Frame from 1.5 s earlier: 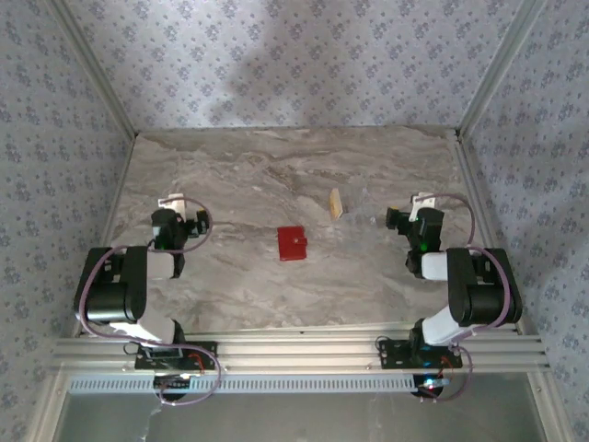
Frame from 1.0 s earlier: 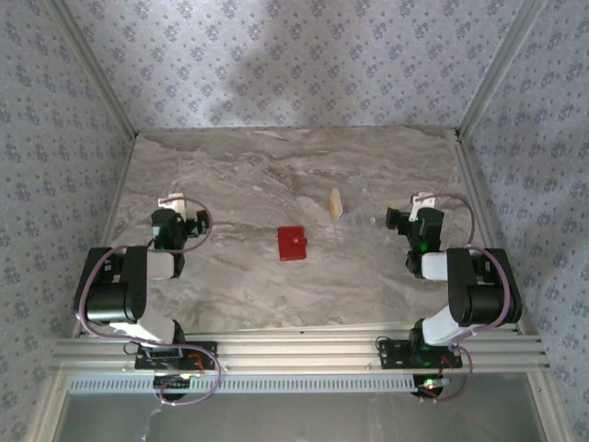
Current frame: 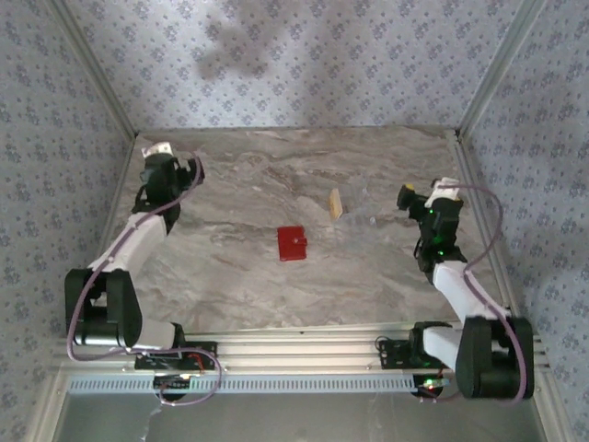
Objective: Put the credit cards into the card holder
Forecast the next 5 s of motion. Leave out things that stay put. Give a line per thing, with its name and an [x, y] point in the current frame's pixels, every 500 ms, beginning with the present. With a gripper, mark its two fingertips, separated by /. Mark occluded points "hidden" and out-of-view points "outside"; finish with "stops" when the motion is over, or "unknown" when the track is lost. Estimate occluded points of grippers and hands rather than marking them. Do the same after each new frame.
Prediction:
robot's left gripper: [158, 173]/[191, 163] [228, 202]/[244, 194] [271, 217]/[273, 215] [282, 224]/[284, 223] [282, 230]/[283, 229] stops
robot's right gripper: [410, 186]/[444, 195] [386, 176]/[416, 184] [311, 216]/[326, 214] [293, 226]/[304, 224] [293, 238]/[305, 236] [290, 243]/[305, 239] [298, 240]/[299, 240] [314, 240]/[323, 240] [303, 227]/[314, 226] [300, 239]/[311, 240] [300, 238]/[313, 239]

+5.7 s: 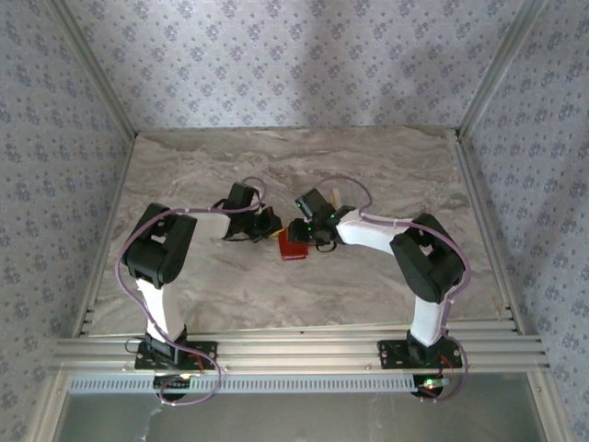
robot's left gripper: [281, 230]/[281, 230] [282, 230]/[282, 230] [282, 230]/[282, 230] [282, 230]/[282, 230] [282, 230]/[282, 230] [266, 237]/[272, 232] [259, 237]/[266, 232] [251, 238]/[258, 232] [270, 243]/[270, 242] stops
robot's right gripper: [292, 236]/[306, 237] [293, 238]/[306, 239] [294, 237]/[305, 239] [294, 232]/[303, 234] [292, 228]/[292, 228] [310, 233]/[311, 233] [282, 247]/[290, 245] [271, 253]/[289, 251] [276, 251]/[283, 251] [286, 245]/[296, 246] [299, 234]/[309, 233]

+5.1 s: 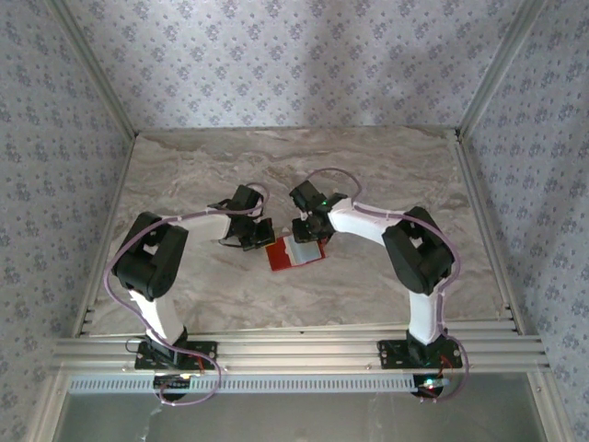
red card holder: [294, 250] [294, 250] [294, 250] [294, 250] [294, 252] [294, 253] [291, 253] [282, 252] [284, 253] stops
robot's left gripper: [272, 242]/[272, 242] [272, 242]/[272, 242] [272, 242]/[272, 242] [272, 242]/[272, 242] [273, 242]/[273, 242] [273, 242]/[273, 242] [273, 242]/[273, 242] [257, 243]/[261, 239] [246, 232]/[251, 227] [264, 239]/[267, 237] [269, 243]/[271, 242]
robot's right gripper: [300, 237]/[310, 235] [301, 240]/[310, 238] [302, 240]/[303, 240] [290, 252]/[299, 252] [285, 259]/[296, 260] [291, 261]/[306, 262] [276, 252]/[288, 253] [273, 254]/[286, 255] [271, 256]/[284, 255] [282, 259]/[292, 259] [285, 258]/[298, 259]

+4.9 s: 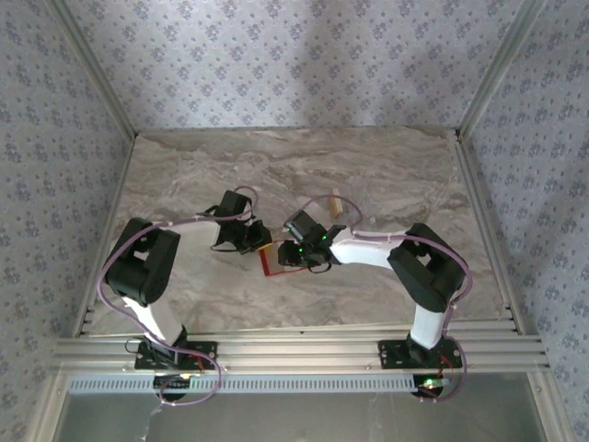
robot's left gripper: [269, 244]/[271, 242] [268, 244]/[270, 243] [255, 227]/[260, 225] [256, 238]/[261, 235] [260, 242]/[265, 240] [264, 246]/[269, 243] stops
robot's right gripper: [283, 258]/[295, 259] [288, 251]/[303, 251] [290, 254]/[297, 254] [274, 259]/[280, 260] [274, 248]/[286, 250] [315, 208]/[328, 209] [330, 205]/[344, 205] [331, 203]/[344, 203] [325, 204]/[337, 205] stops

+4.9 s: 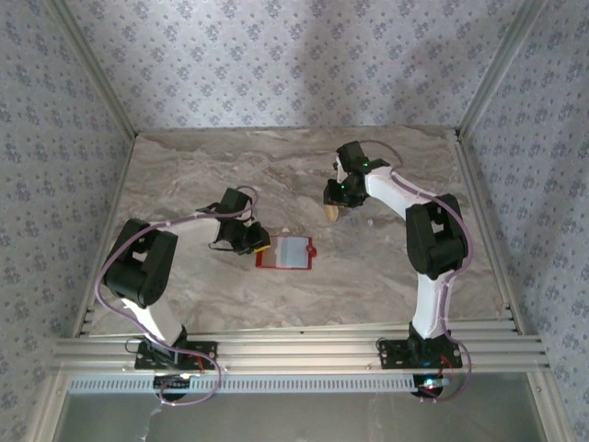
gold credit card: [332, 207] [331, 207] [332, 206] [338, 197] [317, 218] [292, 247] [292, 252] stops
robot's right gripper: [328, 202]/[336, 203] [331, 200]/[335, 200] [334, 197]/[336, 197] [341, 188]/[342, 188] [317, 205]/[318, 205] [295, 244]/[295, 244] [296, 247]/[297, 247] [297, 246]/[298, 246] [295, 248]/[295, 248] [296, 244]/[297, 244] [299, 249]/[299, 249]

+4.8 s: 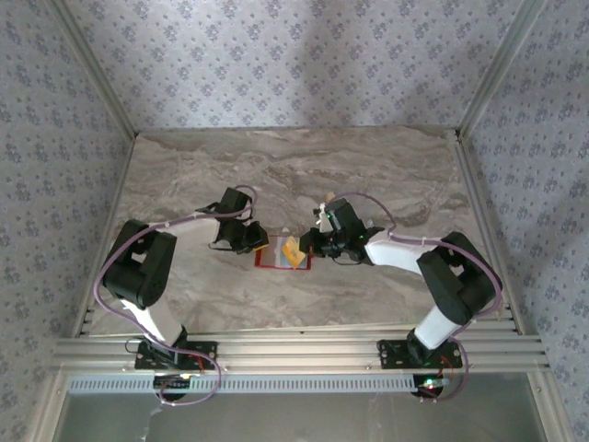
gold credit card: [294, 252] [293, 254] [289, 253] [287, 251] [286, 252] [283, 253] [278, 250] [277, 246] [274, 245] stops
robot's left gripper: [263, 246]/[266, 244] [263, 246]/[266, 244] [262, 246]/[266, 244] [261, 245]/[265, 242] [261, 244]/[265, 242] [261, 244]/[265, 242] [255, 247]/[259, 245] [254, 251]/[256, 251] stops
robot's right gripper: [298, 247]/[299, 247] [298, 250]/[299, 250] [294, 248]/[295, 248] [292, 246]/[293, 247] [291, 248]/[291, 248] [288, 246]/[288, 247] [284, 244]/[284, 244] [283, 242]/[283, 242] [280, 241]/[281, 242] [277, 246]/[278, 246] [275, 247]/[278, 247]

